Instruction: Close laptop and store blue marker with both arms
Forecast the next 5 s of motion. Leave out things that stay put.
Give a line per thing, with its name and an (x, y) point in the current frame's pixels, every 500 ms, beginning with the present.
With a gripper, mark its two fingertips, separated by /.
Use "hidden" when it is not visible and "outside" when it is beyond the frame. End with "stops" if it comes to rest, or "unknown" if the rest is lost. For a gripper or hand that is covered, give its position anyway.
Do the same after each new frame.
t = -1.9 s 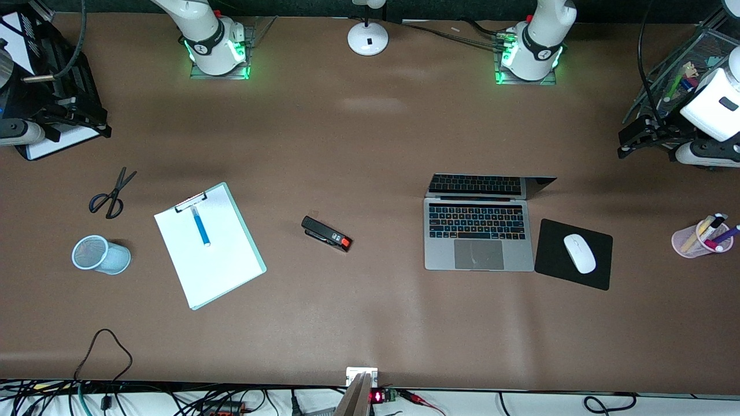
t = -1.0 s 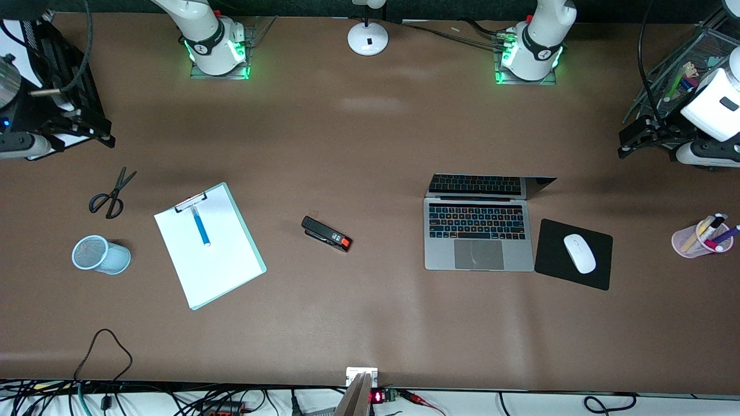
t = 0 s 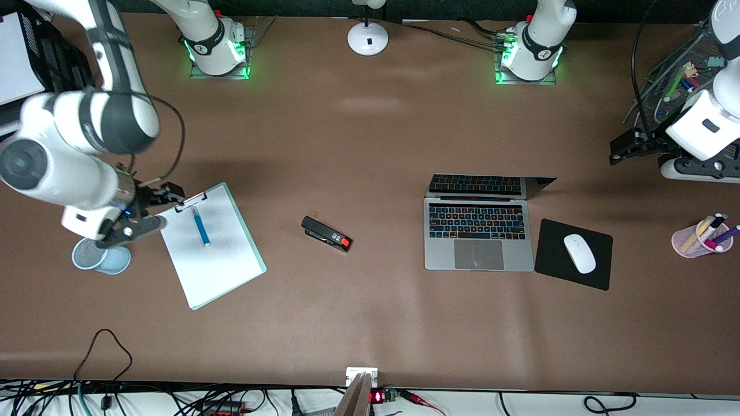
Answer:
blue marker: (201, 225) hidden hidden hidden hidden hidden hidden hidden hidden hidden (82, 261)
robot's left gripper: (612, 162)/(657, 164) (619, 165)/(636, 166) (621, 164)/(622, 164) (600, 155)/(600, 155) (549, 147)/(549, 147) (501, 157)/(501, 157) (489, 163)/(489, 163) (483, 179)/(484, 179) (491, 195)/(492, 195) (490, 223)/(490, 223) (492, 247)/(492, 247)
robot's right gripper: (148, 216)/(180, 204) (179, 238)/(198, 226) (194, 247)/(208, 237) (198, 248)/(210, 239) (198, 247)/(208, 240) (199, 247)/(208, 240) (201, 245)/(206, 242) (190, 255)/(195, 251) (154, 260)/(159, 255) (118, 260)/(121, 254) (85, 264)/(88, 257)

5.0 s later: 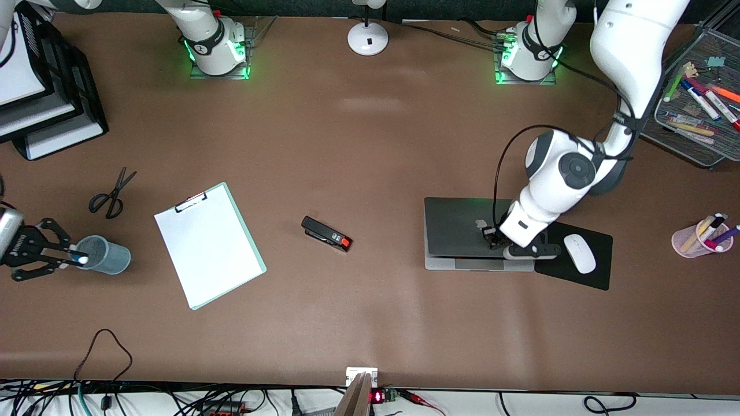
blue marker: (82, 261) (83, 260) (92, 258) (99, 252) stops
robot's left gripper: (491, 248)/(492, 248) (485, 266)/(485, 266) (478, 271)/(479, 271) (486, 272)/(487, 272) (515, 245)/(516, 244) (522, 225)/(547, 224) (540, 208)/(583, 205) (561, 192)/(606, 187) (612, 171)/(658, 169) (641, 135)/(688, 138) (630, 133)/(677, 137)
robot's right gripper: (83, 264)/(86, 257) (85, 262)/(89, 255) (94, 259)/(98, 251) (77, 269)/(91, 237) (65, 263)/(85, 230) (72, 228)/(101, 201) (73, 188)/(112, 170) (81, 162)/(125, 155) (74, 149)/(120, 144) (56, 142)/(104, 139) (51, 143)/(99, 140)

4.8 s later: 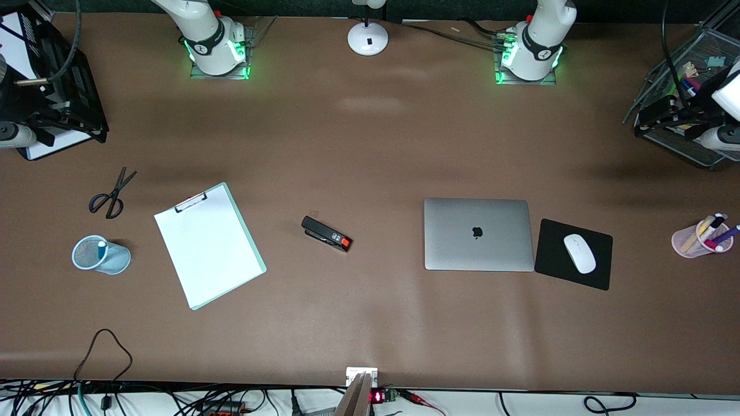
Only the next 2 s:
robot's left gripper: (637, 133)/(684, 136) (626, 132)/(674, 137) (623, 134)/(670, 137) (612, 145)/(658, 146) (612, 147)/(659, 147)

